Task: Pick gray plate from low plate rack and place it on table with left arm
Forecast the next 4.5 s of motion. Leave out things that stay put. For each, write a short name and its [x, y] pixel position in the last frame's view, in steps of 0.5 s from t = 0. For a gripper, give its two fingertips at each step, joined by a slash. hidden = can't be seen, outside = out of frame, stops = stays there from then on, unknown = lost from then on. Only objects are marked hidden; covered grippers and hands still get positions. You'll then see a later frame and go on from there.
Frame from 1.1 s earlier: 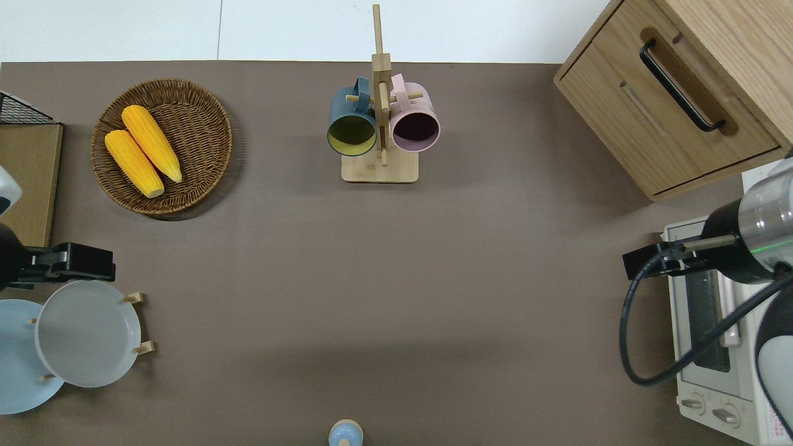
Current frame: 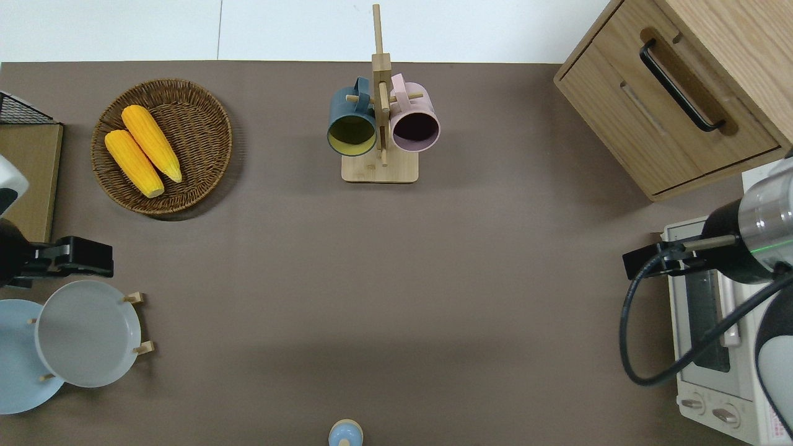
gray plate: [88, 333] [88, 333] [88, 333] [88, 333] [88, 333] [80, 328] [75, 314] [113, 306] [175, 306] [224, 306]
robot's left gripper: [106, 271]/[31, 281] [77, 284]/outside [64, 306]/outside [62, 337]/outside [61, 349]/[20, 353] [42, 343]/[35, 344] [1, 330]/outside [80, 318]/[73, 320] [175, 312]/[170, 314] [187, 313]/[155, 322]

